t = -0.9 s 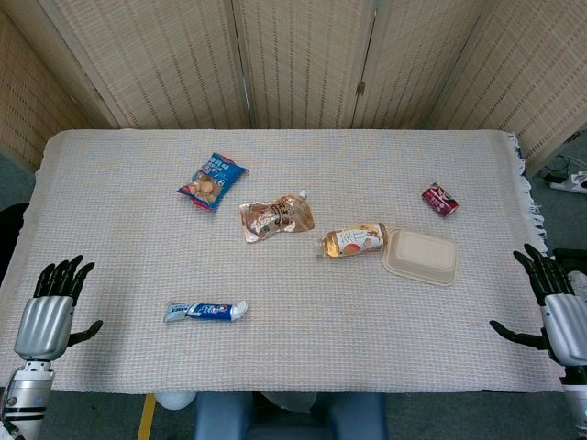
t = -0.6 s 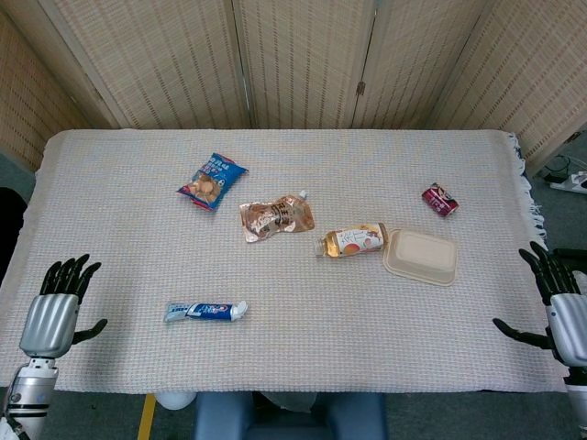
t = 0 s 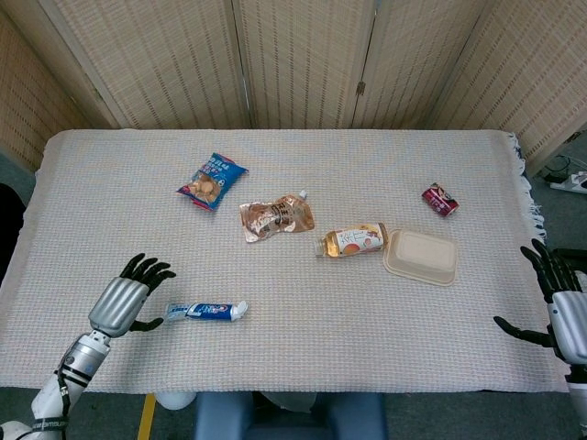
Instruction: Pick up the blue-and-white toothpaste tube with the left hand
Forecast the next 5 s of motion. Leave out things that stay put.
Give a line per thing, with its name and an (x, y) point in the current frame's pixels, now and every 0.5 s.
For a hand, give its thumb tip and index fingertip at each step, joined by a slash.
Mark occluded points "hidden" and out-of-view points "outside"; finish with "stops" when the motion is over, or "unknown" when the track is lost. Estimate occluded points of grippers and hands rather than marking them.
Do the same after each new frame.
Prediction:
blue-and-white toothpaste tube: (206, 312) (206, 312) (206, 312) (208, 310) (214, 304) (226, 300) (245, 303) (257, 306) (256, 305) (251, 301) (252, 300)
left robot hand: (162, 320)/(175, 275) (192, 324)/(205, 293) (202, 324)/(212, 299) (205, 320)/(211, 301) (210, 314)/(214, 296) (223, 310)/(225, 293) (242, 313)/(246, 295) (256, 315)/(260, 297) (254, 314)/(257, 295) (250, 311)/(252, 293) (252, 310)/(253, 291)
right robot hand: (494, 318)/(521, 247) (496, 318)/(524, 248) (497, 319)/(525, 249) (492, 319)/(517, 249) (463, 319)/(479, 247) (419, 318)/(421, 245) (362, 327)/(348, 262) (320, 341)/(295, 281) (316, 348)/(292, 290) (316, 346)/(294, 286) (304, 343)/(286, 265)

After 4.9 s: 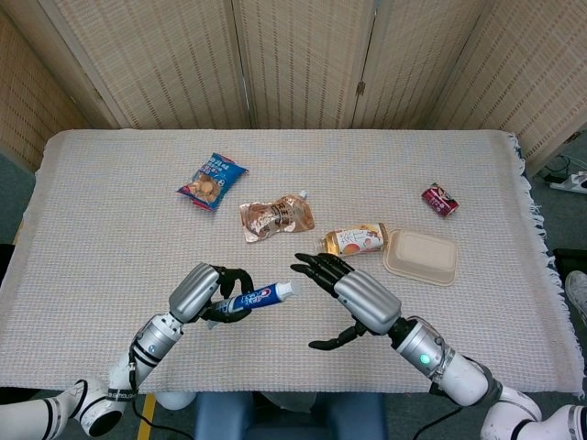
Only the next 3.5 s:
blue-and-white toothpaste tube: (250, 300) (257, 299) (261, 299) (261, 300) (258, 300) (252, 298) (239, 295) (228, 293)
left robot hand: (250, 310)/(251, 291) (257, 309)/(258, 290) (262, 309)/(262, 290) (262, 309)/(262, 290) (262, 309)/(259, 291) (257, 306)/(255, 289) (243, 302)/(243, 286) (230, 300)/(231, 285)
right robot hand: (309, 345)/(291, 267) (285, 335)/(266, 259) (268, 329)/(249, 253) (263, 326)/(244, 249) (261, 324)/(241, 245) (271, 322)/(249, 243) (298, 318)/(279, 235) (322, 310)/(307, 226)

